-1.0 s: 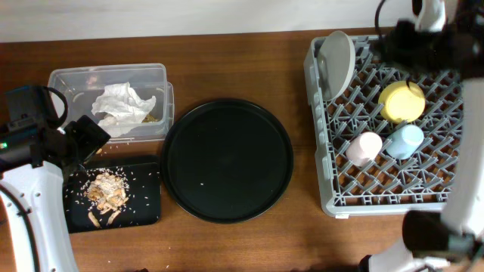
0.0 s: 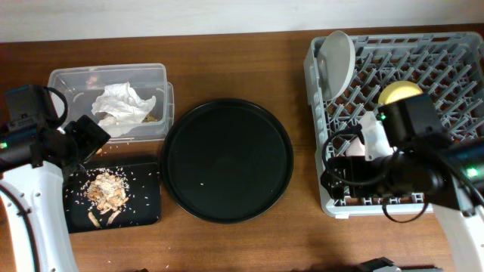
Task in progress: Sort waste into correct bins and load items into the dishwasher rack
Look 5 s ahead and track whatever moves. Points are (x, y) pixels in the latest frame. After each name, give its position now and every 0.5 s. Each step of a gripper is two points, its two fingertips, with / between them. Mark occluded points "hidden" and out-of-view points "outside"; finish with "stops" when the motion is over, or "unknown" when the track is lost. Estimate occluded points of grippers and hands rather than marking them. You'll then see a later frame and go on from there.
robot's left gripper: (68, 171)/(99, 138) (67, 171)/(99, 138) (68, 171)/(99, 138) (67, 171)/(99, 138) (68, 171)/(99, 138) (68, 171)/(99, 138) (68, 171)/(99, 138) (67, 171)/(99, 138) (77, 193)/(111, 161) (114, 187)/(152, 179) (126, 179)/(164, 178)
robot's right gripper: (323, 181)/(366, 179) (313, 171)/(351, 164) (309, 190)/(344, 167) (318, 173)/(356, 155) (333, 168)/(374, 160) stops

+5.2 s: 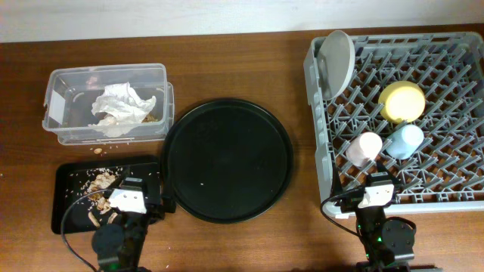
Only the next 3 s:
robot's left gripper: (128, 169)/(168, 172) (118, 176)/(159, 173) stops

